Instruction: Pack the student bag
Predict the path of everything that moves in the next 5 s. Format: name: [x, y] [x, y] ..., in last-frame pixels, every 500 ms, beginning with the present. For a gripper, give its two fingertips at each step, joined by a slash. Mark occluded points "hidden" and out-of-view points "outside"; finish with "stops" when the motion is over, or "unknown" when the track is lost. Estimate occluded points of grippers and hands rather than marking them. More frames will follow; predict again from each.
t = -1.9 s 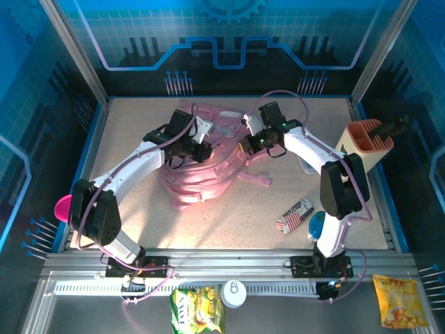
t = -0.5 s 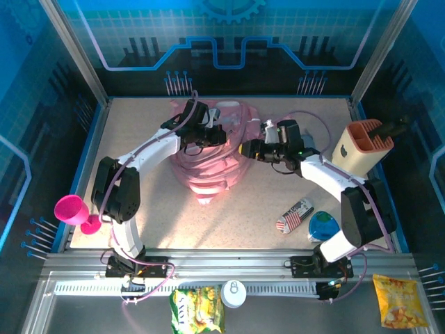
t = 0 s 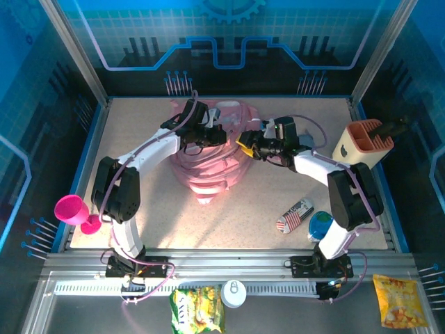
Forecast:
pink backpack: [212, 147] [212, 147] [212, 146] [211, 146] [211, 146] [213, 146] [216, 147] [220, 147] [222, 147] stops
robot's left gripper: [226, 140]/[226, 140] [225, 140]/[226, 140] [215, 155]/[226, 155] [219, 168]/[227, 168] [222, 167]/[226, 166] [221, 165]/[221, 165] [201, 171]/[201, 171] [223, 168]/[223, 168] [238, 170]/[238, 170] [224, 173]/[224, 173] [198, 169]/[198, 169]
robot's right gripper: [237, 141]/[242, 148] [233, 141]/[235, 144] [233, 142]/[234, 143] [233, 142]/[234, 143] [233, 142]/[234, 143] [234, 143]/[235, 143] [237, 142]/[239, 145] [241, 139]/[245, 148] [241, 144]/[245, 152] [242, 145]/[244, 147] [242, 141]/[244, 143]

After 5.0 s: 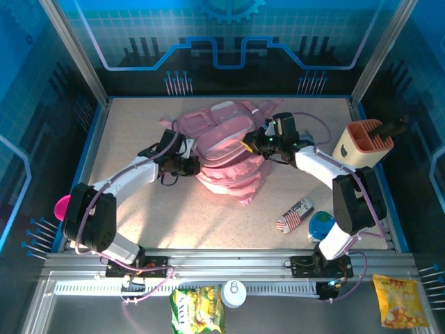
pink backpack: [224, 147] [223, 147] [217, 148] [209, 148] stops
light blue pencil case: [306, 154] [306, 154] [306, 154] [305, 154] [302, 156] [299, 158] [295, 159] [292, 161] [289, 161] [289, 153] [289, 143]
robot's left gripper: [198, 169]/[198, 169] [187, 155]/[188, 155] [175, 154]/[176, 154] [151, 150]/[171, 148] [155, 143]/[179, 140] [165, 144]/[188, 141] [176, 139]/[199, 138] [190, 137]/[212, 139] [201, 141]/[222, 146] [212, 148]/[231, 159] [224, 153]/[236, 164]
robot's right gripper: [242, 142]/[244, 143] [243, 142]/[245, 143] [233, 139]/[234, 140] [244, 139]/[260, 146] [286, 146]/[309, 151] [290, 155]/[312, 158] [275, 161]/[298, 161] [280, 171]/[303, 166] [283, 174]/[302, 171] [283, 168]/[297, 167] [282, 157]/[296, 157]

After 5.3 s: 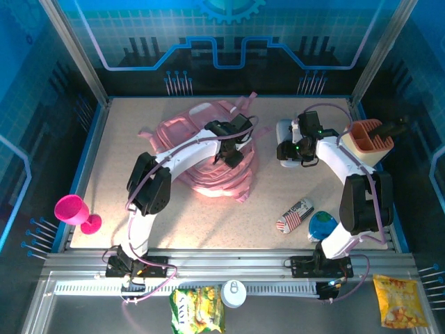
light blue pencil case: [288, 143] [289, 141] [278, 144] [245, 148] [230, 147] [225, 146] [222, 142] [219, 137] hidden hidden hidden
robot's left gripper: [224, 154]/[233, 162] [226, 154]/[230, 158] [220, 138]/[220, 138] [212, 124]/[212, 124] [210, 118]/[210, 118] [213, 120]/[213, 120] [214, 121]/[214, 121] [217, 122]/[217, 122] [217, 120]/[217, 120] [221, 124]/[223, 124] [198, 138]/[212, 134]
robot's right gripper: [280, 155]/[294, 156] [280, 154]/[294, 155] [277, 154]/[291, 155] [241, 163]/[254, 159] [226, 156]/[245, 153] [234, 163]/[250, 166] [228, 160]/[237, 165] [220, 147]/[227, 150] [213, 136]/[217, 139] [243, 137]/[254, 143] [255, 142]/[272, 150]

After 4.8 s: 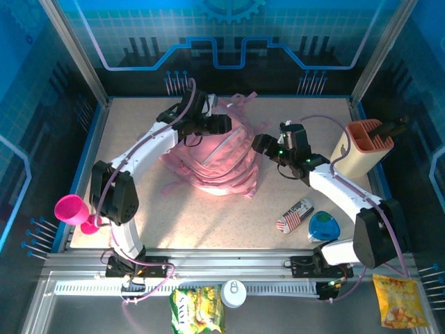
pink backpack: [210, 145] [211, 145] [211, 145] [211, 145] [211, 145] [219, 141] [222, 139] [227, 137] [231, 136] stops
robot's left gripper: [215, 127]/[229, 126] [171, 156]/[181, 148] [175, 158]/[179, 151] [180, 158]/[183, 152] [182, 154]/[183, 153] [194, 155]/[194, 155] [201, 155]/[201, 154] [209, 152]/[209, 152] [216, 150]/[216, 150] stops
robot's right gripper: [255, 142]/[270, 149] [253, 141]/[270, 149] [249, 143]/[265, 150] [247, 144]/[263, 151] [236, 145]/[250, 152] [234, 134]/[247, 140] [247, 134]/[263, 138] [216, 163]/[227, 163] [219, 166]/[226, 166] [221, 160]/[227, 161] [222, 159]/[227, 160]

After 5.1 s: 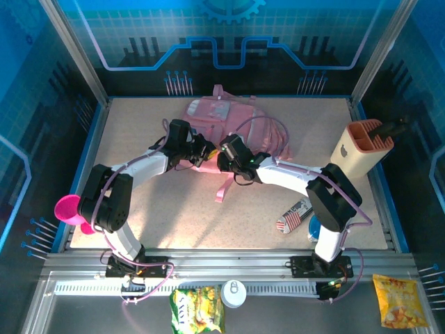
pink backpack: [232, 136] [233, 136] [233, 136] [234, 136] [231, 135] [227, 134] [223, 132] [218, 132] [213, 133] stops
robot's left gripper: [217, 151]/[217, 150] [217, 150]/[217, 150] [218, 150]/[218, 150] [218, 151]/[218, 150] [218, 150]/[218, 150] [216, 150]/[216, 150] [205, 149]/[208, 145] [193, 156]/[197, 146] [203, 155]/[205, 148] [205, 151]/[206, 150] [209, 148]/[209, 147]
robot's right gripper: [222, 159]/[227, 160] [224, 158]/[226, 158] [242, 162]/[243, 162] [243, 164]/[250, 165] [242, 164]/[248, 164] [247, 164]/[248, 164] [250, 159]/[250, 159] [217, 157]/[217, 157] [212, 159]/[213, 159] [227, 160]/[227, 160] [246, 153]/[246, 153]

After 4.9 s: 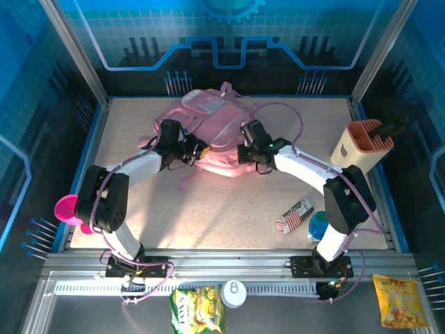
pink backpack: [209, 133] [212, 134] [216, 136] [218, 136] [218, 136] [218, 136] [218, 136] [219, 137] stops
robot's left gripper: [208, 149]/[208, 148] [199, 141]/[201, 138] [183, 151]/[187, 141] [197, 156]/[199, 148] [201, 154]/[201, 153] [200, 152]/[200, 151] [199, 151]/[199, 150] [199, 151]/[199, 151] [198, 148]/[199, 147] [178, 147]/[184, 136] [192, 158]/[196, 146]
robot's right gripper: [245, 152]/[245, 152] [234, 159]/[234, 159] [211, 156]/[211, 156] [209, 157]/[210, 157] [213, 160]/[213, 160] [245, 155]/[246, 155] [240, 159]/[245, 158] [245, 156]/[245, 156] [251, 155]/[251, 155] [218, 158]/[218, 158] [210, 159]/[211, 159]

